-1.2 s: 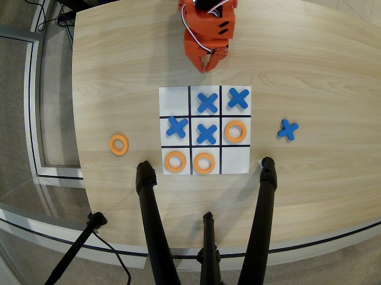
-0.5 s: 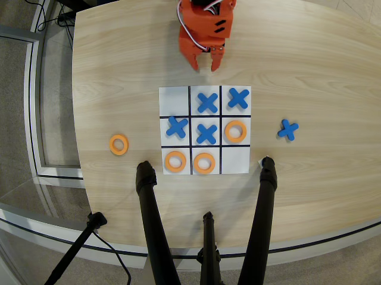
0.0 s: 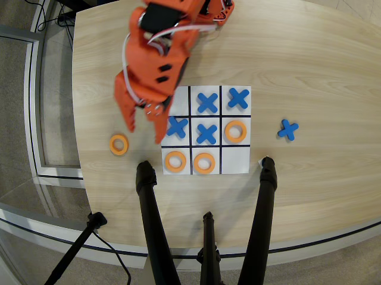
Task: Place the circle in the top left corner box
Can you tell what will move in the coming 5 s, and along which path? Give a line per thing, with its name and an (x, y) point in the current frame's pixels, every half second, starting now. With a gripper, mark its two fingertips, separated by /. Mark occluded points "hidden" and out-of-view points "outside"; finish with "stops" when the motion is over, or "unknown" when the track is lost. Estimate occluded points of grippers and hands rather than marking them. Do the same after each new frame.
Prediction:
orange ring: (118, 144) (118, 144) (118, 144) (118, 144) (119, 144) (119, 129) hidden (186, 135) (212, 147) (230, 158) (233, 164)
gripper: (137, 132)/(153, 139) (112, 149)/(125, 156) (117, 142)/(129, 147) (117, 147)/(129, 152) (120, 143)/(131, 148) (125, 129)/(131, 132) (140, 93)/(142, 94) (155, 136)/(157, 137) (232, 143)/(235, 143) (236, 160)/(238, 160) (240, 166)/(242, 166)

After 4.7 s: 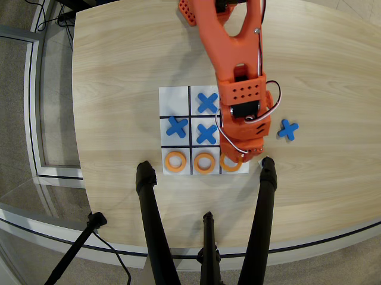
gripper: (237, 162)/(239, 162) (239, 165)/(241, 165) (239, 165)/(241, 165) (242, 161)/(244, 161) (242, 160)/(244, 160) (241, 163)/(244, 163) (232, 133)/(238, 133) (213, 80)/(218, 79) (194, 70)/(194, 70) (149, 11)/(149, 11) (148, 13)/(148, 13)

